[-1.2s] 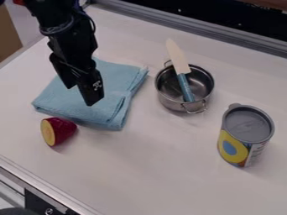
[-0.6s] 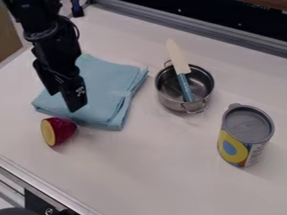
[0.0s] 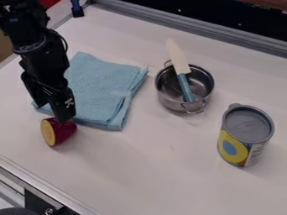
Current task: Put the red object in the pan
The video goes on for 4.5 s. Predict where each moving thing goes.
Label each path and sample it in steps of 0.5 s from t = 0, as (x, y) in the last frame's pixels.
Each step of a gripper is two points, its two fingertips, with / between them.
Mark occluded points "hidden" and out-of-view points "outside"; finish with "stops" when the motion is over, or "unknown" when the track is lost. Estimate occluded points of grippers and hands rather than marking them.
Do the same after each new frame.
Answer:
red toy sweet potato half: (58, 131) (58, 131) (58, 133) (60, 120) (70, 91) (114, 75) (158, 73) (181, 79) (178, 82) (170, 83)
black robot gripper: (40, 105)/(63, 121) (39, 120)/(62, 138) (43, 132)/(64, 150) (45, 123)/(67, 139) (55, 97)/(79, 109) (101, 82)/(126, 91) (146, 81)/(172, 87) (167, 87)/(198, 93) (165, 81)/(198, 87) (161, 74)/(193, 78)

